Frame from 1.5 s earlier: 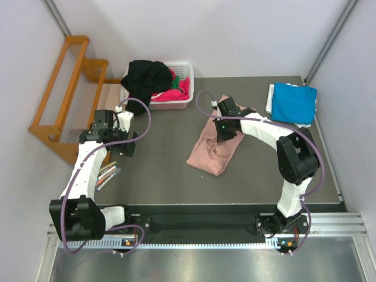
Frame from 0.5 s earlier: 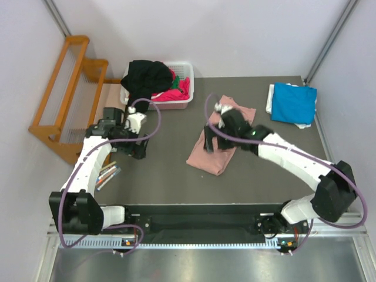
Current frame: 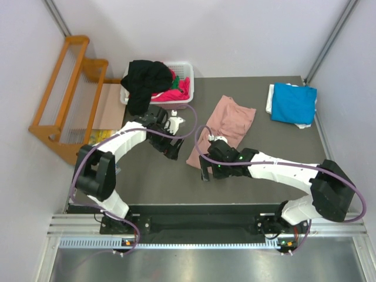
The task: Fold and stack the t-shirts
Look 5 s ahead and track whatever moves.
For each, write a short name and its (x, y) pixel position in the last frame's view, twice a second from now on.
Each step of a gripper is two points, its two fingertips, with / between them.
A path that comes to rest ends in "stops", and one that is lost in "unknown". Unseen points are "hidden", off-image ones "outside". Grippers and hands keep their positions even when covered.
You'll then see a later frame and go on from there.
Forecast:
robot's left gripper: (164, 149)/(177, 159) (180, 152)/(192, 161) (185, 156)/(196, 164) (189, 159)/(194, 163) (189, 160)/(194, 163) (187, 153)/(191, 158) (180, 160)/(189, 168) (185, 162)/(192, 167) (191, 165)/(198, 171) (193, 168)/(193, 168) (195, 167)/(195, 167)
robot's right gripper: (203, 177)/(222, 173) (206, 173)/(223, 171) (209, 174)/(224, 172) (211, 171)/(225, 170) (216, 170)/(218, 170) (219, 174)/(220, 174) (221, 179)/(222, 179) stops

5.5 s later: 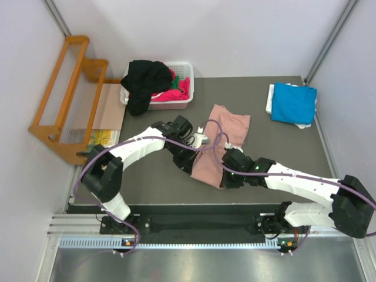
robot's left gripper: (191, 174)/(191, 174) (193, 171)/(193, 171) (201, 133)/(201, 133) (207, 124)/(207, 124) (208, 124)/(208, 124) (206, 122)/(207, 122) (191, 118)/(204, 126) (177, 115)/(191, 125) (161, 125)/(176, 135) (159, 124)/(174, 134) (157, 125)/(172, 135)
robot's right gripper: (221, 186)/(221, 186) (218, 181)/(218, 181) (231, 152)/(231, 152) (235, 142)/(235, 142) (238, 133)/(238, 133) (230, 134)/(239, 136) (232, 125)/(247, 129) (234, 114)/(251, 118) (208, 137)/(217, 146) (208, 137)/(215, 148) (207, 114)/(215, 124)

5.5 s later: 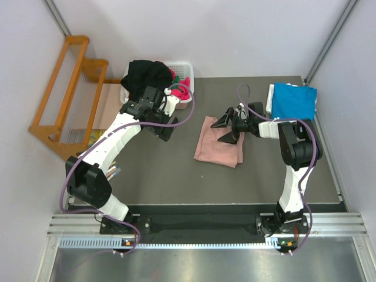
pink t-shirt: (220, 142) (220, 142) (220, 143) (220, 143) (220, 143) (220, 143) (219, 144) (219, 145) (217, 147) (220, 128) (235, 104)
robot's left gripper: (154, 128)/(169, 138) (152, 128)/(167, 137) (148, 130)/(164, 139) (146, 129)/(162, 138) (146, 130)/(162, 139) (146, 128)/(162, 137) (146, 127)/(162, 136) (146, 126)/(162, 135) (146, 126)/(162, 135) (145, 127)/(162, 135) (143, 128)/(159, 137)
robot's right gripper: (211, 127)/(218, 139) (213, 129)/(221, 138) (209, 154)/(218, 164) (212, 135)/(221, 145) (243, 121)/(251, 134) (242, 120)/(248, 133) (238, 118)/(243, 130) (225, 128)/(231, 137) (227, 137)/(230, 141) (227, 139)/(227, 140) (235, 86)/(235, 87)

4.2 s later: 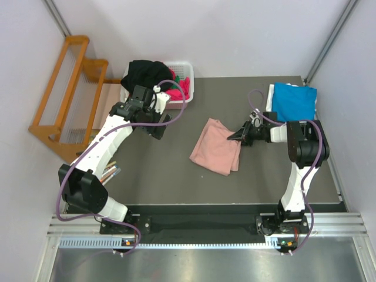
pink t-shirt: (217, 147) (221, 119) (251, 100) (278, 81) (288, 81) (290, 88) (285, 86) (293, 105) (299, 109) stops
robot's left gripper: (146, 126)/(162, 135) (145, 127)/(162, 136) (141, 128)/(158, 137) (142, 129)/(158, 138) (143, 130)/(159, 139) (144, 132)/(160, 140) (144, 133)/(160, 141) (143, 133)/(160, 142) (144, 135)/(160, 143) (143, 140)/(159, 149) (139, 138)/(155, 147)
robot's right gripper: (228, 140)/(229, 141) (222, 125)/(223, 126) (254, 81)/(254, 82) (283, 72)/(283, 73) (305, 71)/(305, 73) (291, 70)/(291, 72) (300, 84)/(301, 86) (310, 107)/(311, 108) (314, 98)/(323, 115) (319, 77)/(334, 93) (286, 80)/(296, 96)

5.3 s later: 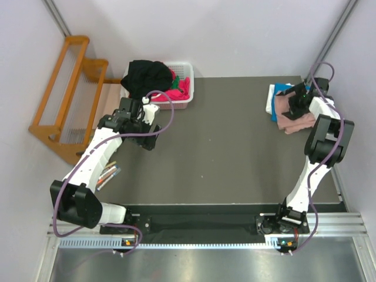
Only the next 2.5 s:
robot's left gripper: (138, 138)/(154, 146) (138, 137)/(154, 145) (137, 137)/(154, 145) (137, 138)/(153, 146) (130, 118)/(149, 125) (128, 115)/(149, 121)
robot's right gripper: (277, 96)/(282, 113) (278, 91)/(282, 108) (283, 76)/(285, 93) (279, 85)/(282, 102) (271, 62)/(278, 76) (250, 79)/(266, 74)

